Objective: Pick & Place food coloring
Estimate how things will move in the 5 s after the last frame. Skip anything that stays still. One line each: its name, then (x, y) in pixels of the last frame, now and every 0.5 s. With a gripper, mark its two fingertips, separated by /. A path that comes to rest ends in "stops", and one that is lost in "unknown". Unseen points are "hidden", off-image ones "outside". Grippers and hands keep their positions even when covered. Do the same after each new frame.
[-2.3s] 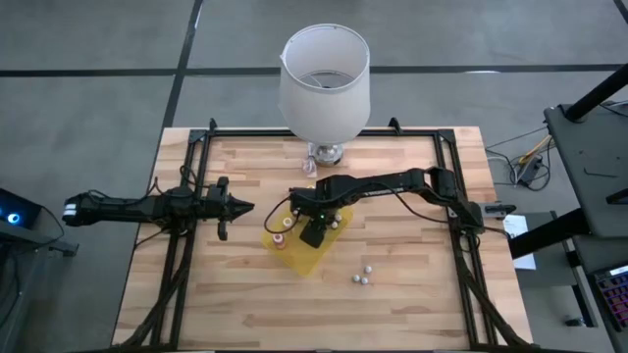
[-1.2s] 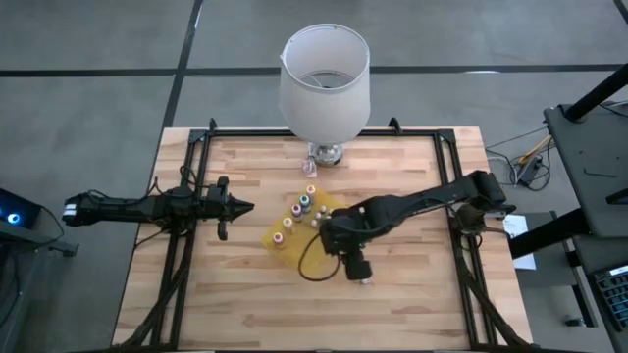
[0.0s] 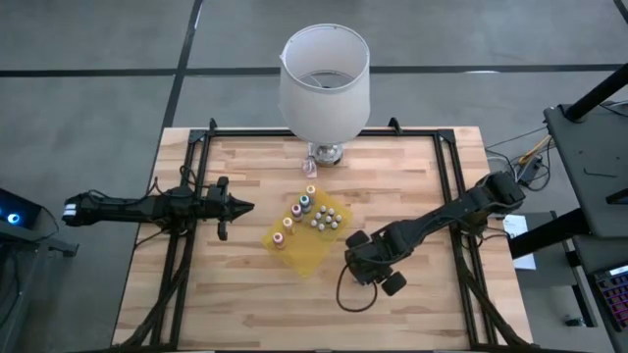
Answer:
robot's right gripper: (369, 276)/(363, 268) (372, 275)/(365, 267) (371, 275)/(366, 268) (371, 274)/(366, 267) (369, 274)/(365, 268) (368, 271)/(367, 269) (361, 256)/(360, 254) (342, 249)/(342, 246) (325, 240)/(326, 237) (324, 230)/(325, 228) (327, 227)/(328, 225)

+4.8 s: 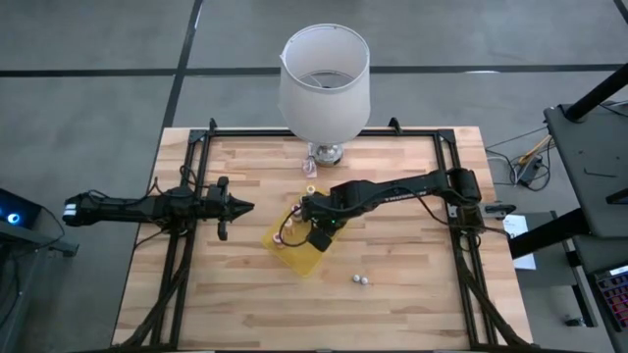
robot's right gripper: (324, 227)/(326, 225) (330, 230)/(331, 228) (329, 229)/(331, 227) (329, 230)/(330, 228) (326, 229)/(328, 227) (326, 230)/(329, 226) (324, 230)/(327, 226) (325, 230)/(328, 226) (332, 255)/(333, 248) (344, 262)/(343, 252) (348, 273)/(347, 260)

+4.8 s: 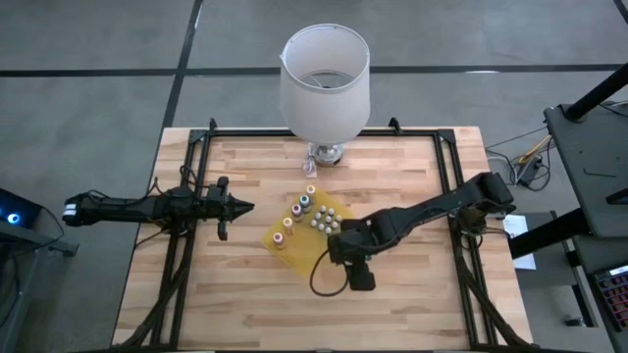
robot's right gripper: (347, 270)/(345, 258) (357, 279)/(356, 267) (366, 286)/(365, 274) (367, 286)/(366, 274) (366, 287)/(365, 275) (365, 287)/(364, 276) (364, 284)/(364, 279) (375, 277)/(375, 274) (355, 265)/(355, 262) (334, 253)/(334, 251) (312, 249)/(312, 246)

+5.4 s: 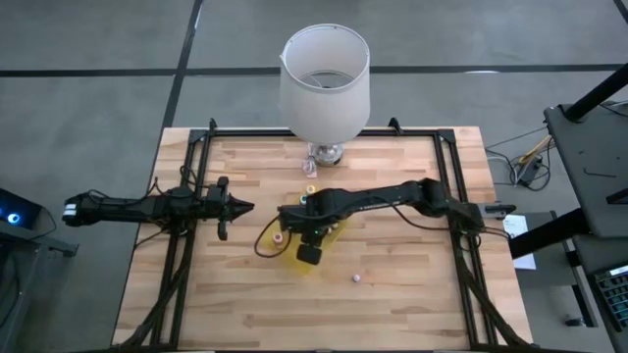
robot's right gripper: (310, 240)/(311, 237) (308, 230)/(309, 228) (306, 231)/(308, 228) (308, 228)/(309, 226) (307, 229)/(309, 227) (307, 229)/(309, 227) (306, 231)/(310, 226) (306, 230)/(309, 226) (302, 231)/(306, 226) (301, 251)/(303, 244) (307, 273)/(308, 265)

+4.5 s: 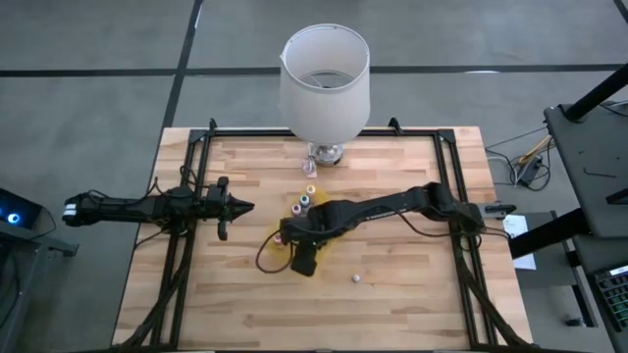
robot's right gripper: (301, 251)/(303, 244) (307, 273)/(308, 265) (334, 271)/(332, 262) (359, 284)/(353, 272) (359, 286)/(354, 274) (359, 282)/(355, 269) (358, 283)/(353, 271) (358, 284)/(353, 273) (355, 281)/(354, 278) (356, 279)/(355, 276) (340, 265)/(339, 263)

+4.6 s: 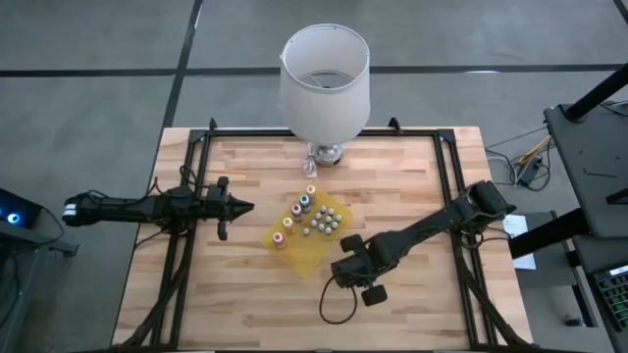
robot's right gripper: (355, 277)/(354, 275) (336, 263)/(336, 260) (332, 249)/(332, 247) (321, 243)/(321, 240) (311, 241)/(311, 239) (310, 231)/(311, 229) (309, 237)/(309, 235) (311, 238)/(311, 236) stops

